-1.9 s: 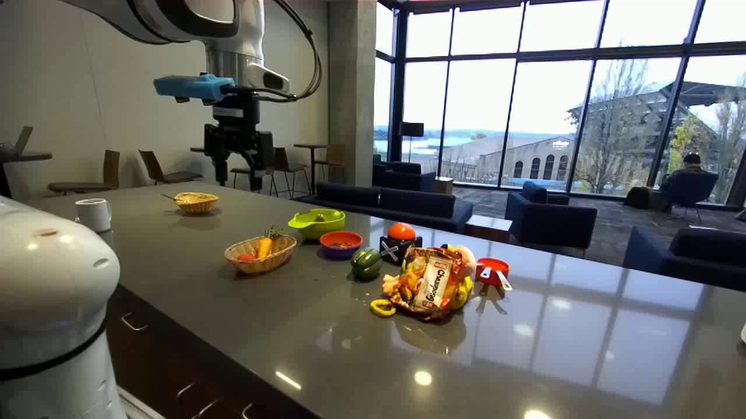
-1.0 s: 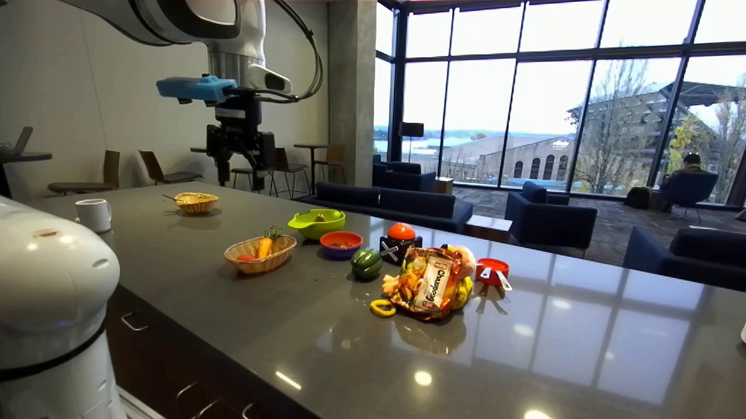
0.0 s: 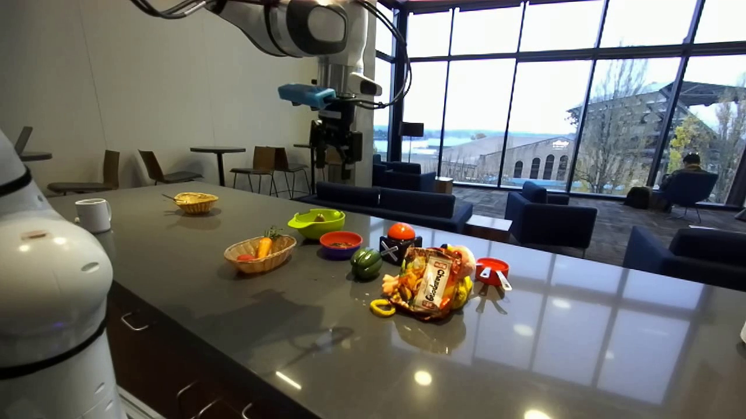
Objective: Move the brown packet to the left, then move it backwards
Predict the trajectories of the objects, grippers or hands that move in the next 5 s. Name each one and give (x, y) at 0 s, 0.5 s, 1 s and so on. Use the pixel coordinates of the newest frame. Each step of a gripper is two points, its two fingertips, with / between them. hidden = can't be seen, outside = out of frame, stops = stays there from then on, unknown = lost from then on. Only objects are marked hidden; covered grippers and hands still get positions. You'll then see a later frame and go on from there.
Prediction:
gripper: (344, 181)/(321, 170) (364, 190)/(345, 179) (364, 190)/(345, 180) (367, 202)/(349, 191) (385, 215)/(370, 206) (401, 227)/(388, 219) (404, 237)/(396, 228) (411, 248)/(405, 239) (424, 259)/(419, 251) (428, 265)/(424, 259) (428, 267)/(427, 265)

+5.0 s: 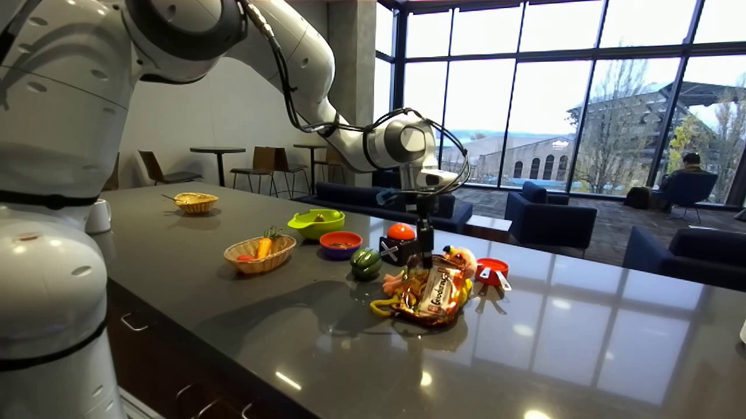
brown snack packet: (429, 291) (429, 279) (417, 258) (406, 253) (396, 260) (407, 282) (428, 304) (416, 324) (368, 325) (319, 304) (280, 291)
gripper: (428, 267)/(427, 265) (425, 255)/(425, 255) (416, 232)/(416, 232) (398, 223)/(397, 223) (388, 235)/(387, 235) (400, 257)/(400, 257) (418, 277)/(417, 277) (400, 302)/(400, 302) (344, 308)/(343, 308) (300, 284)/(300, 285) (260, 273)/(260, 273)

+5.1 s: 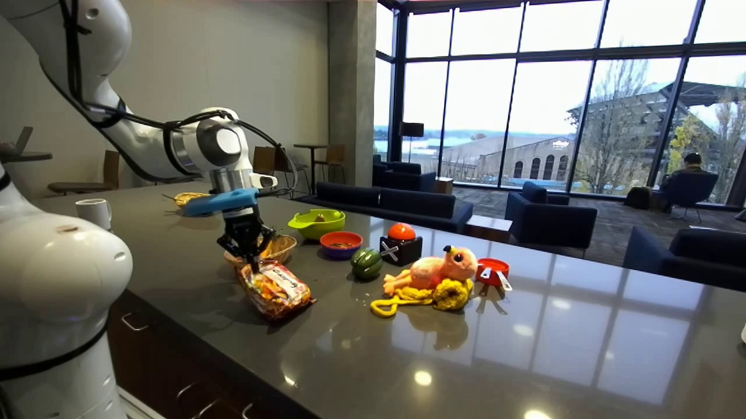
brown snack packet: (275, 290) (262, 297) stops
gripper: (257, 272)/(256, 272) (246, 270)/(232, 272) (254, 265)/(223, 269) (254, 272)/(220, 268) (262, 279)/(227, 270) (269, 284)/(236, 274) (265, 299)/(239, 290) (247, 307)/(240, 304) (238, 305)/(238, 305) (234, 310)/(233, 310) (239, 318)/(239, 318)

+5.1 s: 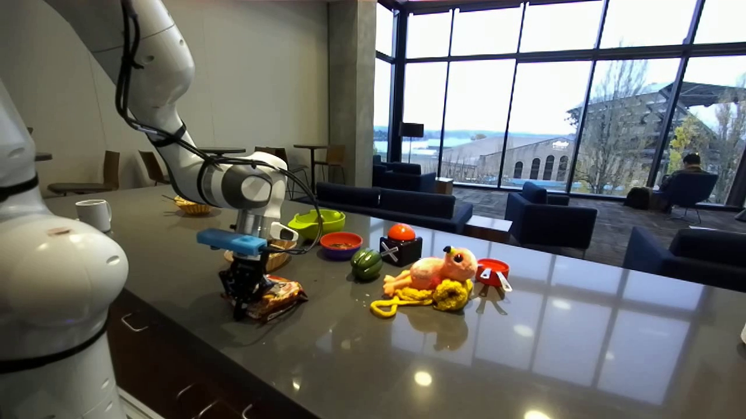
brown snack packet: (266, 298) (269, 296) (273, 293) (277, 291) (291, 285) (305, 280) (312, 280) (317, 280) (320, 280) (326, 278) (326, 278)
gripper: (240, 317)/(239, 317) (239, 314)/(239, 314) (232, 306)/(231, 306) (243, 296)/(243, 296) (263, 288)/(263, 288) (278, 280)/(277, 280) (289, 280)/(289, 280) (286, 296)/(286, 296) (295, 295)/(295, 294) (301, 289)/(300, 289) (267, 280)/(267, 280)

